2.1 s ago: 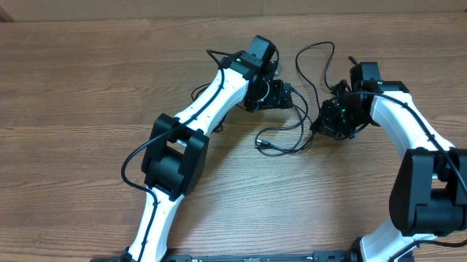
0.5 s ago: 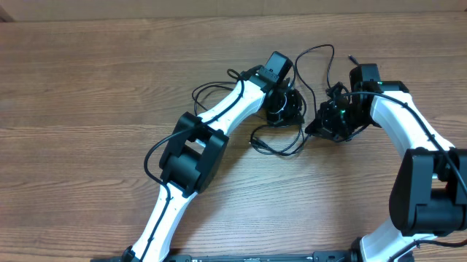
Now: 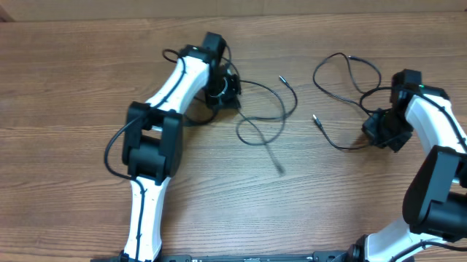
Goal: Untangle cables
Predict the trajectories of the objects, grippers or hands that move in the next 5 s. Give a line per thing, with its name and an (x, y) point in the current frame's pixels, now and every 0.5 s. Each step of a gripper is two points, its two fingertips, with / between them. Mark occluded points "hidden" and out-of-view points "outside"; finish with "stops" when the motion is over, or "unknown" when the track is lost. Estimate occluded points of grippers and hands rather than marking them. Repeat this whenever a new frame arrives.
long black cable: (350, 100) (386, 98) (419, 108) stops
thin black USB cable: (230, 118) (225, 116) (222, 106) (226, 95) (256, 128) (260, 130) (260, 129) (257, 125) (255, 120) (263, 117) (278, 116)
black cable with silver plugs: (251, 110) (245, 107) (244, 104) (242, 104) (242, 104) (242, 104) (242, 104) (242, 103) (242, 103) (244, 99) (246, 97)
robot's left gripper: (242, 108)/(242, 107) (238, 111)/(238, 111) (247, 83)/(247, 83) (265, 63)/(266, 63) (271, 66)/(288, 76) (199, 78)/(222, 75) (210, 101)/(231, 99) (220, 108)/(241, 107) (224, 113)/(242, 111) (261, 107)/(261, 107) (287, 104)/(299, 103)
robot's right gripper: (371, 142)/(371, 142) (448, 100)/(448, 100) (412, 77)/(438, 99) (365, 67)/(392, 82) (350, 69)/(379, 82) (338, 94)/(366, 109) (302, 141)/(326, 156) (296, 158)/(296, 158) (298, 126)/(298, 126) (304, 125)/(304, 125) (304, 126)/(304, 126)

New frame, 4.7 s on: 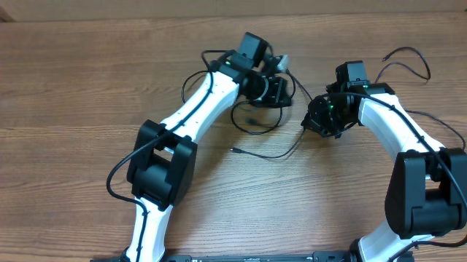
thin black USB cable: (274, 116) (279, 116) (278, 114) (277, 112) (276, 111) (276, 111) (276, 110) (329, 96) (417, 74) (425, 71) (416, 91)
robot's left gripper: (294, 101)/(294, 101) (276, 103)/(288, 100) (239, 93)/(251, 90) (235, 96)/(247, 94) (232, 97)/(243, 95) (232, 97)/(243, 95) (232, 97)/(243, 96) (231, 98)/(242, 97) (222, 98)/(233, 97) (219, 98)/(230, 97) (211, 100)/(224, 99)
robot's right gripper: (304, 125)/(304, 125) (304, 122)/(305, 123) (295, 114)/(300, 119) (290, 102)/(295, 114) (284, 94)/(288, 109) (291, 90)/(297, 107) (293, 99)/(293, 100) (301, 105)/(301, 105) (415, 60)/(415, 60) (443, 47)/(444, 48) (433, 62)/(451, 81)

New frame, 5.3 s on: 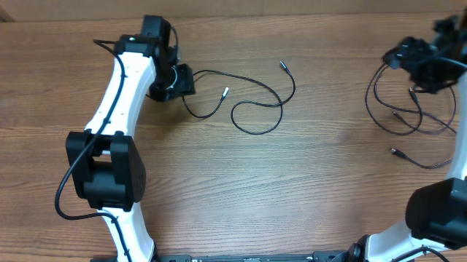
black cable with silver plugs: (245, 100) (245, 100) (271, 107) (273, 113) (275, 119) (280, 123) (285, 127) (314, 116) (363, 95) (381, 92) (385, 90)
robot's left gripper: (176, 97)/(194, 92) (186, 105)/(195, 103) (254, 105)/(255, 105) (251, 117)/(268, 116) (220, 119)/(238, 117) (213, 117)/(231, 114) stops
robot's right gripper: (381, 59)/(406, 74) (348, 61)/(374, 72) (322, 76)/(346, 84) (313, 91)/(337, 98) (289, 92)/(314, 96) (295, 105)/(309, 107) (308, 123)/(310, 123) (336, 120)/(336, 120) (433, 77)/(451, 91) (350, 75)/(379, 88) (309, 113)/(335, 117)

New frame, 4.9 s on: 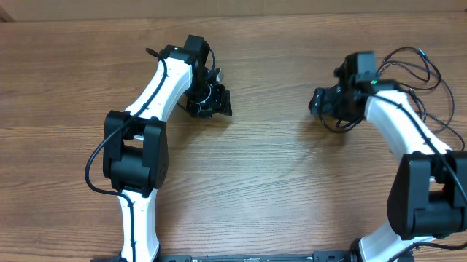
black cable with silver plugs: (385, 90) (385, 90) (398, 82) (412, 84) (398, 97) stops
robot's left gripper: (213, 117)/(231, 114) (213, 117)/(231, 114) (213, 117)/(231, 114) (213, 117)/(231, 114) (212, 116)/(230, 114) (173, 95)/(200, 92) (133, 120)/(160, 112) (123, 141)/(153, 131) (106, 163)/(146, 148) stops
robot's right gripper: (311, 107)/(337, 113) (320, 125)/(323, 125) (365, 95)/(365, 95) (429, 86)/(452, 95) (387, 85)/(422, 101) (317, 84)/(351, 86) (311, 115)/(347, 117) (316, 119)/(352, 122) (347, 117)/(389, 120) (347, 116)/(390, 120) (345, 107)/(387, 110)

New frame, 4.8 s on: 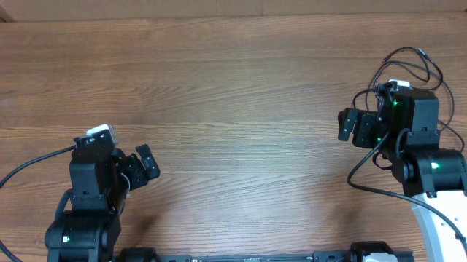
robot's left gripper: (107, 163)/(147, 148) (106, 163)/(146, 148) (106, 163)/(147, 148) (106, 163)/(147, 148) (106, 163)/(147, 148) (106, 163)/(147, 148) (109, 167)/(148, 153) (118, 149)/(154, 145) (128, 154)/(166, 153) stops
robot's right gripper: (341, 116)/(382, 120) (352, 112)/(396, 113) (346, 136)/(388, 132) (334, 147)/(372, 144) stops

